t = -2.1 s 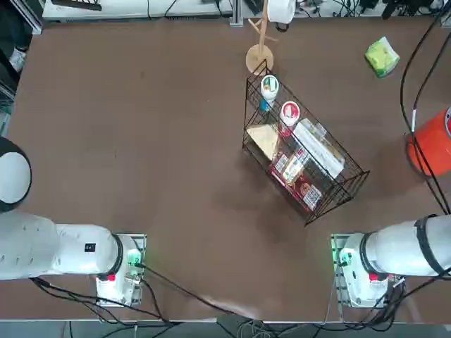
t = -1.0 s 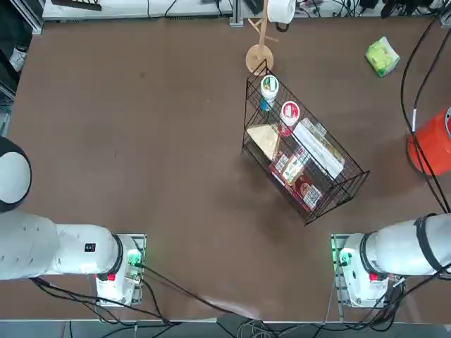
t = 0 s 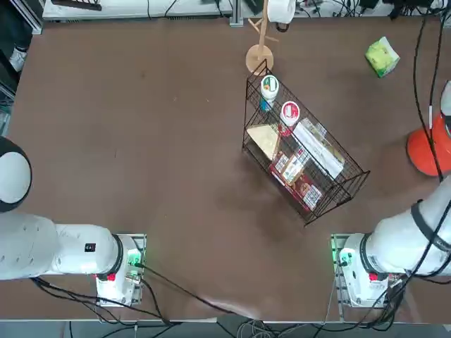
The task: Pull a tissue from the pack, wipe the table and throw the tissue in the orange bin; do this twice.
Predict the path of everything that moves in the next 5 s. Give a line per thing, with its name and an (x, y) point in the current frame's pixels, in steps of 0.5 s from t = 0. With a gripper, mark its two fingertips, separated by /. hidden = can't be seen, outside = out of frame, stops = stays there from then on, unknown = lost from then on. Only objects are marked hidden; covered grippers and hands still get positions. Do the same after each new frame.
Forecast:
right gripper: (391, 19)/(394, 20) (394, 29)/(396, 31) (395, 37)/(397, 39) (392, 42)/(394, 44) (389, 46)/(391, 48) (387, 48)/(389, 50) stops

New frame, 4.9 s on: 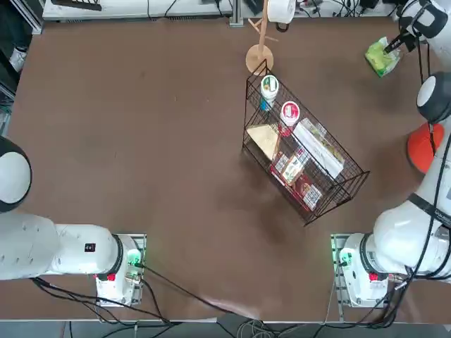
white tissue: (390, 48) (390, 48) (391, 46) (394, 42) (397, 36) (391, 35) (372, 46) (353, 59) (335, 72) (323, 98) (321, 117)
right gripper: (385, 50)/(387, 53) (387, 48)/(388, 50) (386, 47)/(388, 49) (389, 41)/(391, 43) (395, 29)/(397, 31) (388, 25)/(390, 27) (368, 34)/(370, 36) (349, 46)/(351, 48) (330, 60)/(332, 62) (317, 90)/(319, 92) (316, 108)/(318, 110)

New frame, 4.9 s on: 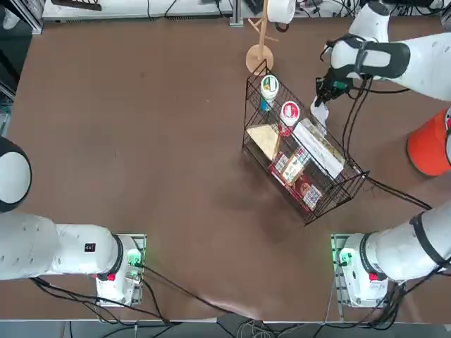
white tissue: (320, 114) (323, 126) (327, 132) (330, 139) (332, 140) (333, 141) (334, 142) (330, 142) hidden hidden hidden
right gripper: (315, 105)/(317, 106) (317, 118)/(319, 120) (321, 126)/(323, 127) (326, 134)/(328, 135) (327, 135)/(329, 137) (328, 137)/(330, 138) (329, 139)/(331, 140) (327, 139)/(329, 140) (325, 141)/(327, 142) stops

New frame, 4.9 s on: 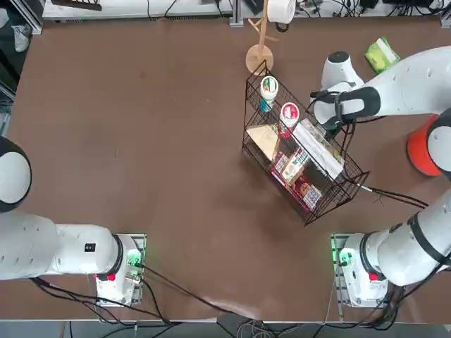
white tissue: hidden hidden hidden hidden hidden hidden hidden (326, 128) (342, 117) (373, 106) (415, 98)
right gripper: (325, 142)/(327, 144) (323, 142)/(326, 143) (323, 142)/(325, 143) (323, 142)/(325, 143) (322, 140)/(324, 141) (321, 138)/(323, 140) (321, 133)/(323, 134) (323, 124)/(326, 125) (347, 106)/(350, 106) (379, 90)/(382, 90) (418, 84)/(421, 84)

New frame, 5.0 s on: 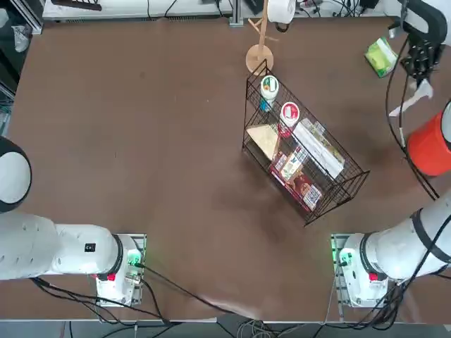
right gripper: (418, 84)/(421, 84) outside outside outside outside outside outside outside outside outside (391, 51)/(395, 53)

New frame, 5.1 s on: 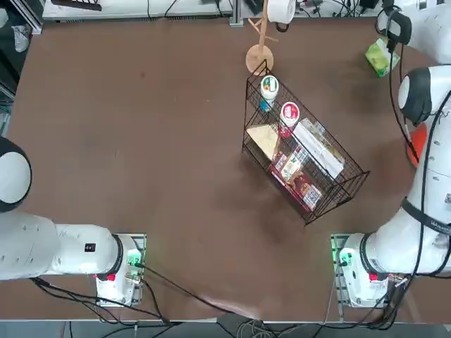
white tissue: (386, 51) (386, 51) (386, 51) (386, 51) (387, 48) (392, 42) (400, 41) (385, 56) (366, 77) (343, 101) (327, 118)
right gripper: (388, 51)/(393, 54) (384, 54)/(388, 56) (379, 57)/(383, 59) (382, 54)/(384, 55) (383, 49)/(385, 51) (393, 39)/(395, 40) (402, 28)/(404, 30) (381, 43)/(383, 45) (363, 60)/(365, 62) (347, 82)/(349, 84) (331, 103)/(334, 104)

